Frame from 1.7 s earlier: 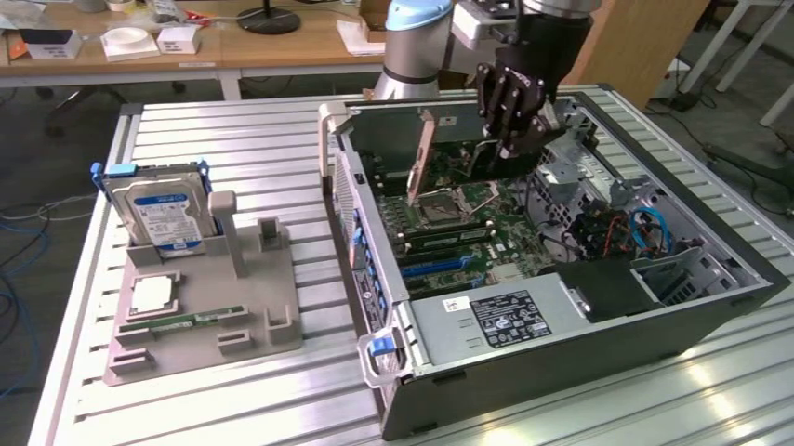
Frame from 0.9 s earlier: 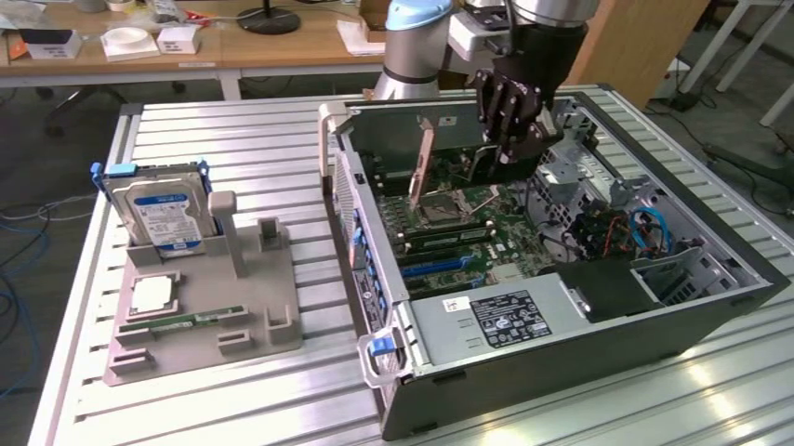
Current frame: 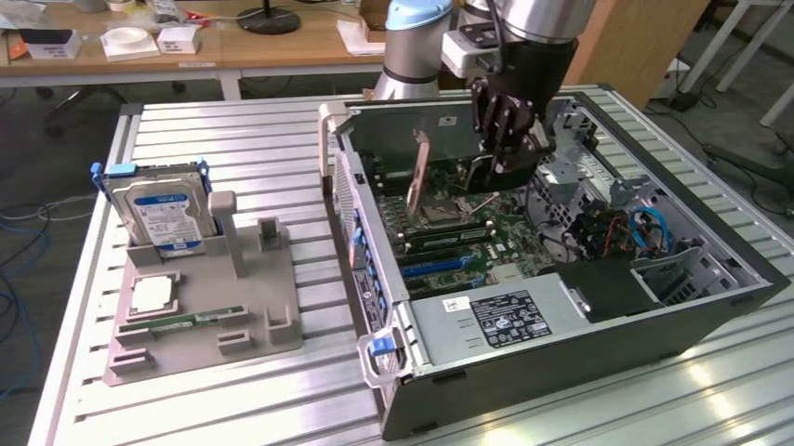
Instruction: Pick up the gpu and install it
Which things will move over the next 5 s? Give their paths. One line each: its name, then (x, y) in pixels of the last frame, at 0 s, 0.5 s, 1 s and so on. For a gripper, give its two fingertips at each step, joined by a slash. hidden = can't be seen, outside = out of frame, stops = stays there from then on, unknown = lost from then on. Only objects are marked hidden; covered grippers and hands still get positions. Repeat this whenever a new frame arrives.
black graphics card with metal bracket: (478, 173) (474, 179) (471, 185) (467, 191) (462, 197) (460, 204) (457, 211) (454, 216) (452, 222) (450, 229) (447, 234)
gripper: (485, 175)/(492, 185) (482, 181)/(489, 190) (480, 187)/(486, 196) (475, 193)/(481, 202) (471, 198)/(477, 207) (470, 203)/(475, 212) (469, 210)/(474, 219) (467, 215)/(472, 225) (460, 221)/(465, 230) (459, 228)/(464, 237) (456, 232)/(461, 242)

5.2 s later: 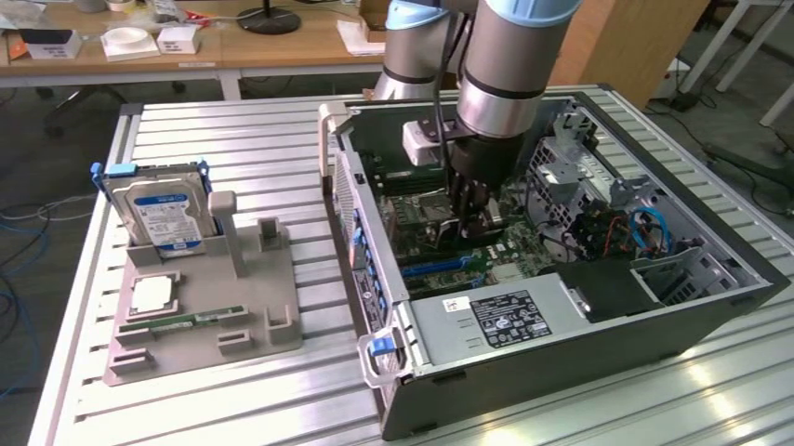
gripper: (456, 235)/(461, 244) (454, 238)/(458, 248) (450, 240)/(454, 250) (450, 240)/(454, 250) (451, 240)/(456, 250) (450, 242)/(455, 251) (449, 244)/(454, 254) (449, 246)/(453, 256) stops

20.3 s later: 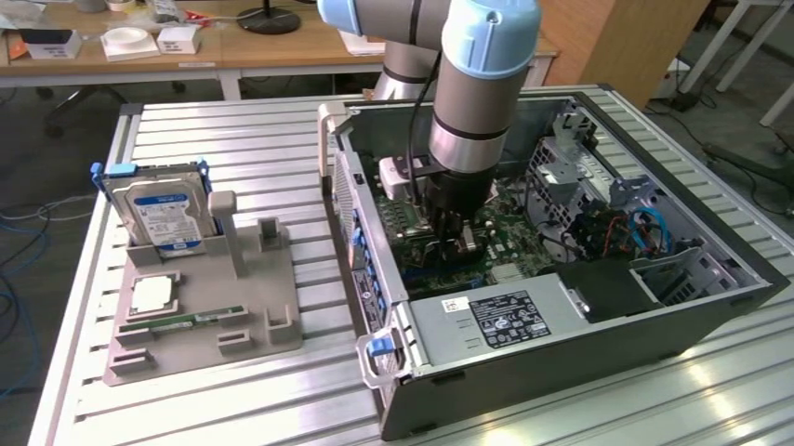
gripper: (438, 257)/(442, 267) (438, 257)/(442, 267) (437, 257)/(441, 267) (437, 254)/(442, 267) (438, 250)/(443, 264) (439, 245)/(445, 258) (441, 239)/(447, 252) (442, 232)/(449, 246) (444, 226)/(450, 240) (445, 223)/(451, 236) (447, 228)/(449, 232)

